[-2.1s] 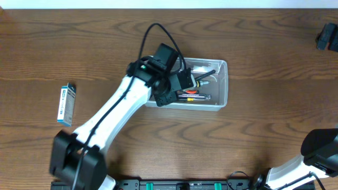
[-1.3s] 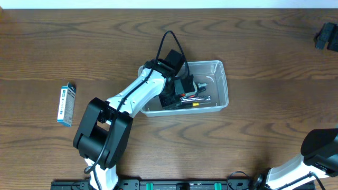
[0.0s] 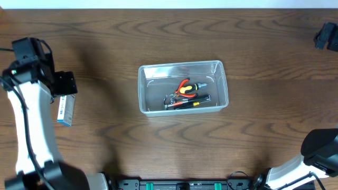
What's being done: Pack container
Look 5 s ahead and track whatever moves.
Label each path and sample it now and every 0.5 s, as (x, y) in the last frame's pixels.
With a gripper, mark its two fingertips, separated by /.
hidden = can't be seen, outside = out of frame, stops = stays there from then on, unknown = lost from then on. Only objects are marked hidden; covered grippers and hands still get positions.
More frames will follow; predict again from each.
white and blue box: (67, 105) (67, 105) (67, 105) (67, 105) (68, 105) (70, 104) (75, 101) (102, 89) (145, 83) (172, 98) (178, 98)
robot's left gripper: (39, 94)/(69, 89) (60, 105)/(85, 102) (63, 107)/(87, 105) (66, 107)/(85, 104) (69, 106)/(81, 104) (73, 106)/(79, 105) (75, 105)/(78, 105) (98, 73)/(100, 74) (171, 86)/(172, 89) (181, 103)/(181, 106) (179, 93)/(180, 106)
robot's right gripper: (317, 37)/outside (317, 37)/outside (316, 40)/outside (315, 42)/outside stops

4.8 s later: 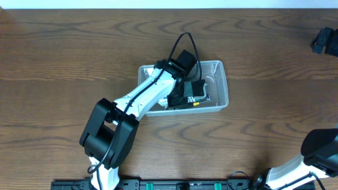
white and blue box: (177, 99) (179, 96) (178, 92) (177, 89) stops
robot's left gripper: (181, 97)/(181, 104) (178, 87)/(180, 101) (174, 78)/(176, 92) (167, 65)/(174, 85) (80, 45)/(110, 54) (72, 59)/(101, 62) (79, 84)/(110, 88) (75, 101)/(108, 103) (77, 102)/(109, 105) (77, 103)/(110, 106) (79, 107)/(111, 110)
robot's right gripper: (314, 44)/outside (314, 44)/outside (314, 44)/outside (310, 44)/outside (261, 36)/(288, 24) (277, 40)/(307, 36) (262, 93)/(293, 89) (258, 129)/(288, 126) (257, 131)/(288, 128) (250, 115)/(281, 109) (238, 109)/(267, 102)

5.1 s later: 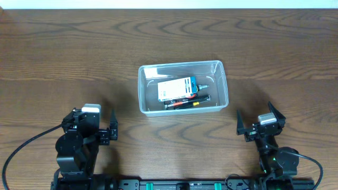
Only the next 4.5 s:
robot's left gripper: (80, 109)/(111, 111) (84, 119)/(114, 122) (86, 125)/(115, 128) (84, 132)/(113, 135) (88, 121)/(118, 125) (95, 107)/(123, 108) stops
robot's right gripper: (238, 110)/(267, 103) (244, 107)/(274, 104) stops

